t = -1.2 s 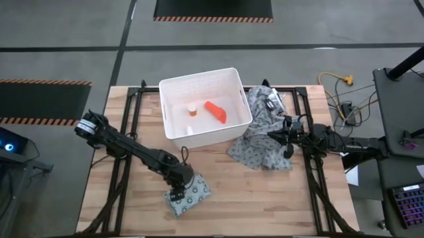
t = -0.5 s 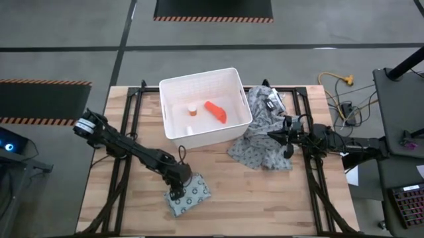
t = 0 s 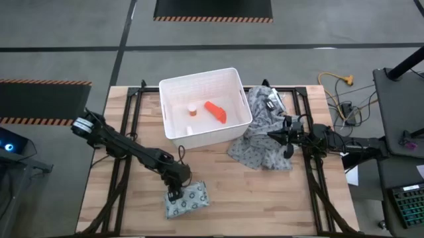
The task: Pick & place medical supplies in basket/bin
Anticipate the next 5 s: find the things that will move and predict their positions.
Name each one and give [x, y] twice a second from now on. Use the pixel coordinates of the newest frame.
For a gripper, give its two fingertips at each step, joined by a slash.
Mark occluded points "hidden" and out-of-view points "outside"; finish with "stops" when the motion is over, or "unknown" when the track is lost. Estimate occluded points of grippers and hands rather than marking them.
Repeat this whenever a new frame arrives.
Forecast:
grey patterned fabric pouch: [187, 200] [205, 166] [222, 131] [216, 97] [209, 98] [205, 117] [202, 125] stops
robot's left gripper: [183, 192]/[183, 192] [202, 175]/[202, 175] [207, 120]/[207, 120] [201, 87]/[201, 87] [201, 85]/[201, 85] [202, 108]/[202, 108] [198, 113]/[198, 116] [204, 93]/[205, 102] [188, 91]/[188, 98] [166, 116]/[167, 118] [159, 126]/[159, 126]

